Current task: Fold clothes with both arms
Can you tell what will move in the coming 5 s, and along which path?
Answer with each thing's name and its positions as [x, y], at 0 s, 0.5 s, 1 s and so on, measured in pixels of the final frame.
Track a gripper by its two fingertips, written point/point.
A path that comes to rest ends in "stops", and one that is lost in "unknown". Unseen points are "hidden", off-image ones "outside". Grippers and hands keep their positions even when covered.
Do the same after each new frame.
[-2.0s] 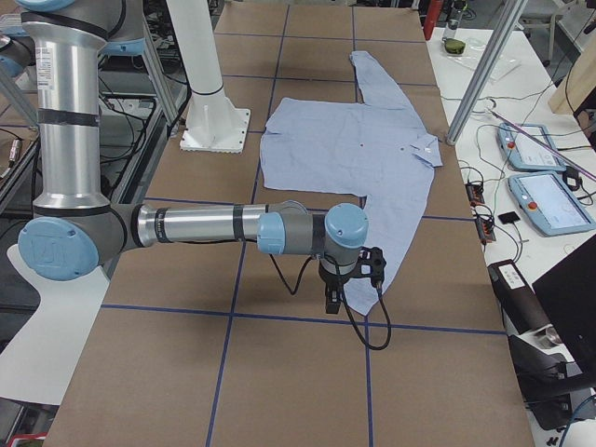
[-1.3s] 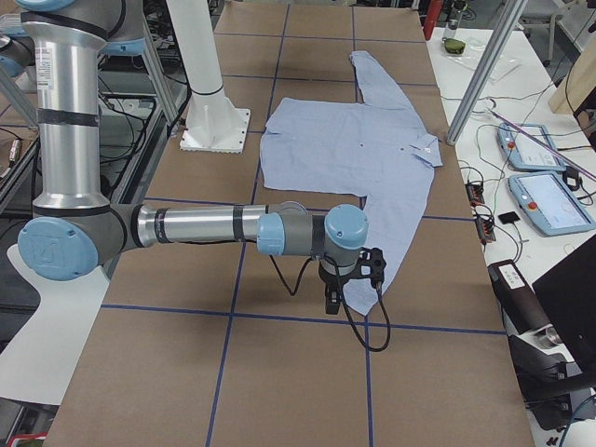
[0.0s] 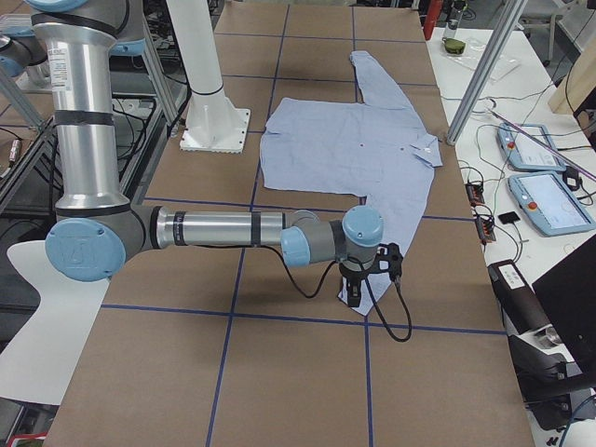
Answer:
robot's right gripper: [354, 279]/[356, 309] [350, 284]/[350, 313] [346, 280]/[345, 308] [342, 282]/[342, 308] [341, 289]/[341, 307] [343, 290]/[343, 306] [343, 291]/[343, 305] [343, 292]/[343, 305] [343, 294]/[343, 302] [343, 298]/[343, 298] [351, 286]/[351, 286]

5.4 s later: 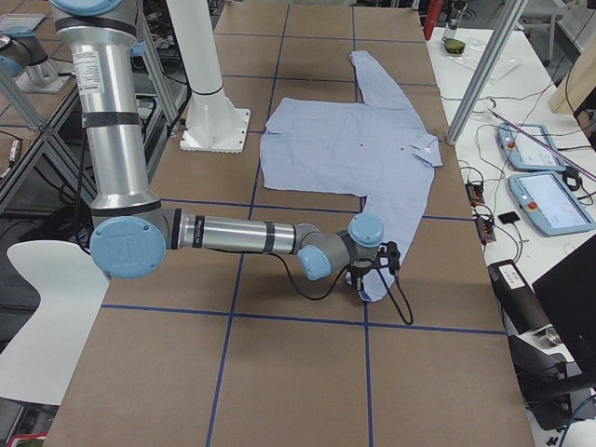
light blue shirt: [357, 162] [355, 155] [354, 149] [353, 147] [353, 144] stops
robot's left gripper: outside outside outside outside outside outside outside/[346, 0] outside/[346, 0] outside [356, 2]/[352, 9] [357, 15]/[356, 23]
robot's right gripper: [363, 254]/[363, 254] [380, 192]/[380, 193] [382, 133]/[382, 134] [384, 102]/[384, 102] [388, 86]/[388, 86] [380, 93]/[380, 93] [370, 110]/[370, 110] [369, 104]/[370, 109] [368, 88]/[371, 103] [371, 83]/[372, 98] [375, 112]/[380, 128]

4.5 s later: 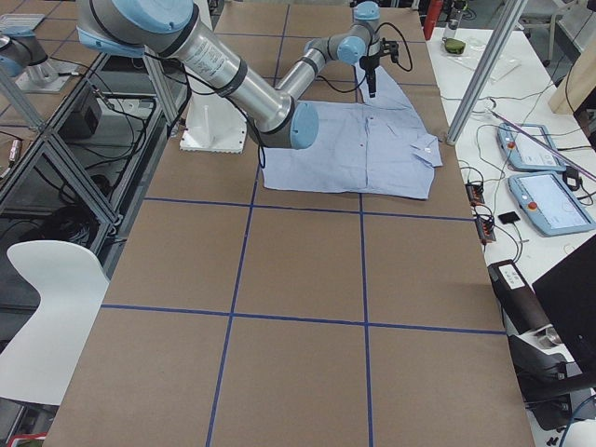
robot's left gripper: [356, 3]/[353, 10] [357, 16]/[356, 24] [358, 24]/[358, 32] [354, 41]/[356, 48] [354, 45]/[356, 51] [356, 48]/[359, 53] [357, 50]/[359, 54] stops
robot's right gripper: [371, 84]/[373, 99] [375, 113]/[380, 130] [370, 143]/[379, 163] [366, 151]/[375, 172] stops

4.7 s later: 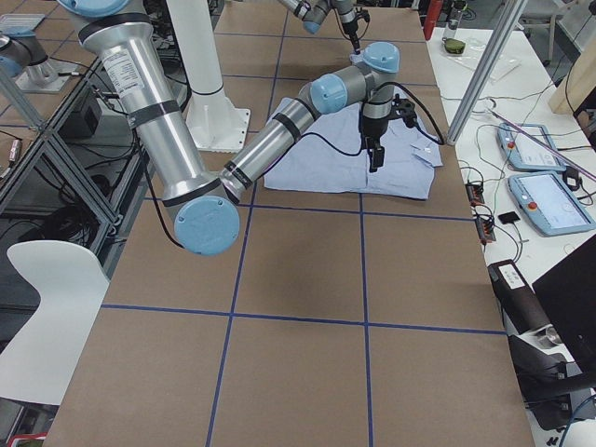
robot's left gripper: [357, 54]/[358, 55] [357, 54]/[357, 54] [359, 54]/[359, 54] [363, 56]/[363, 56] [375, 58]/[375, 58] [378, 69]/[378, 69] [384, 79]/[384, 79] [379, 86]/[379, 86] [376, 105]/[376, 105] [354, 134]/[354, 134] [342, 142]/[344, 142]
robot's right gripper: [365, 150]/[373, 171] [363, 151]/[371, 172] [362, 151]/[371, 172] [361, 153]/[369, 175] [356, 160]/[363, 181] [353, 164]/[360, 186] [348, 172]/[355, 194] [347, 175]/[354, 198] [347, 177]/[354, 199] [347, 180]/[354, 202] [348, 181]/[354, 204]

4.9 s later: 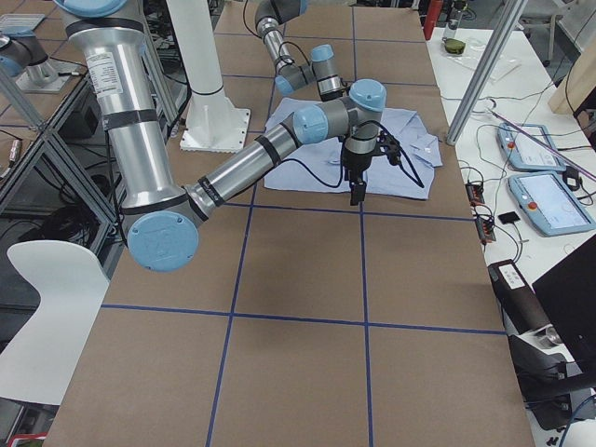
robot's left gripper: [343, 142]/[344, 142] [336, 129]/[343, 128] [332, 99]/[336, 99] [324, 74]/[325, 76] stops
robot's right gripper: [348, 181]/[354, 204] [347, 177]/[353, 201] [343, 176]/[346, 201] [320, 181]/[319, 205] [295, 169]/[292, 190] [278, 166]/[275, 186] [272, 170]/[269, 188] [269, 173]/[267, 191] [268, 179]/[266, 192] stops

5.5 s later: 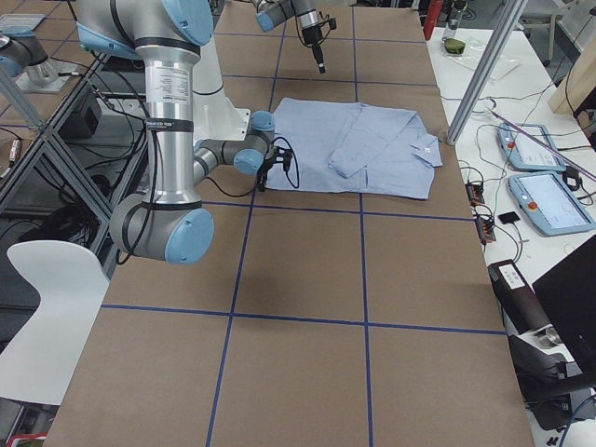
robot's left gripper: [322, 71]/[323, 74] [322, 71]/[323, 74] [322, 71]/[323, 74] [323, 72]/[324, 75] [322, 72]/[324, 76] [311, 80]/[314, 85] [296, 87]/[299, 94] [289, 92]/[293, 100] [286, 96]/[289, 104] stops
robot's right gripper: [264, 181]/[263, 191] [264, 183]/[263, 192] [264, 184]/[263, 191] [264, 186]/[264, 186] [265, 181]/[265, 181] [271, 172]/[271, 172] [275, 167]/[275, 167] stops

